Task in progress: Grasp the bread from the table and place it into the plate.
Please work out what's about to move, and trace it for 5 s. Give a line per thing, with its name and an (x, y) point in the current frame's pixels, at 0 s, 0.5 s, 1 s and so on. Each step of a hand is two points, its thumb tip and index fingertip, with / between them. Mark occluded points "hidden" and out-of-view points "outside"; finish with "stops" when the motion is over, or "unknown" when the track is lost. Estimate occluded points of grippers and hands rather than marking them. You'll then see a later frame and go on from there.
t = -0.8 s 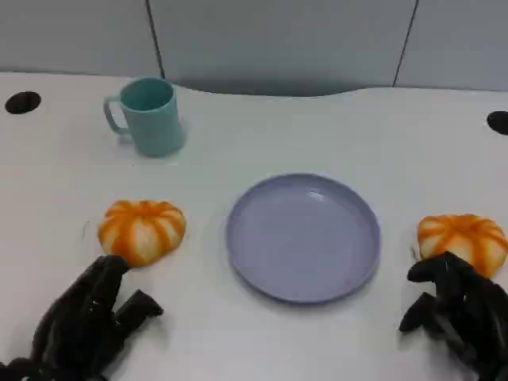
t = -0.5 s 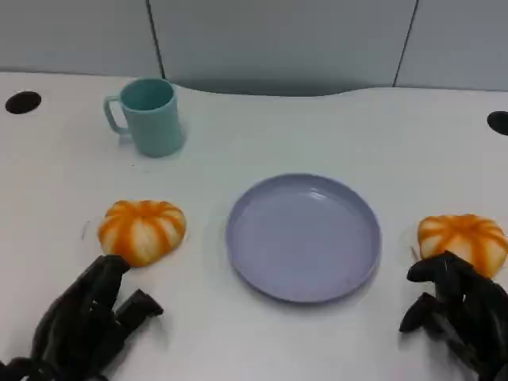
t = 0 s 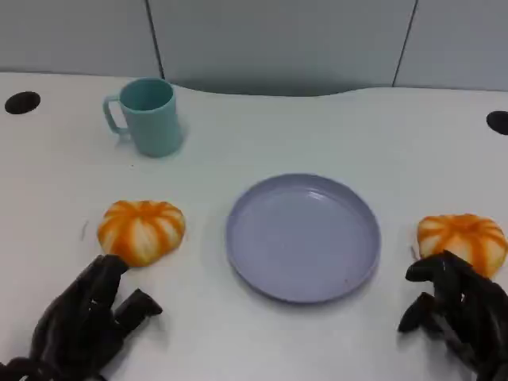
orange striped bread roll: (142, 233) (142, 233) (142, 233) (142, 233) (142, 233) (143, 230) (170, 191) (233, 160) (279, 190) (293, 224) (305, 258)
left black robot hand: (159, 310)/(125, 266) (141, 239)/(135, 227) (143, 241)/(171, 164) (146, 244)/(168, 182) (152, 252)/(175, 203) (161, 249)/(176, 211) (197, 189)/(190, 166) (261, 157)/(245, 141) (303, 200)/(304, 183) (314, 240)/(334, 219) (329, 240)/(371, 154)
right black robot hand: (401, 328)/(408, 276) (392, 329)/(399, 278) (385, 332)/(391, 279) (389, 333)/(395, 279) (391, 335)/(398, 281) (394, 337)/(400, 283) (392, 336)/(399, 283) (391, 335)/(397, 282) (388, 332)/(394, 280) (384, 331)/(391, 279) (383, 331)/(389, 278)

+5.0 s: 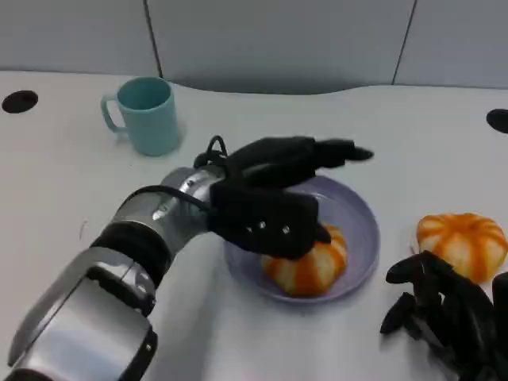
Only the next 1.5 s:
left black robot hand: (329, 240)/(371, 154) (251, 132)/(248, 93) (213, 210)/(198, 170) (176, 289)/(148, 247)
right black robot hand: (383, 331)/(389, 278) (387, 330)/(392, 278) (393, 332)/(399, 279) (398, 334)/(405, 281)

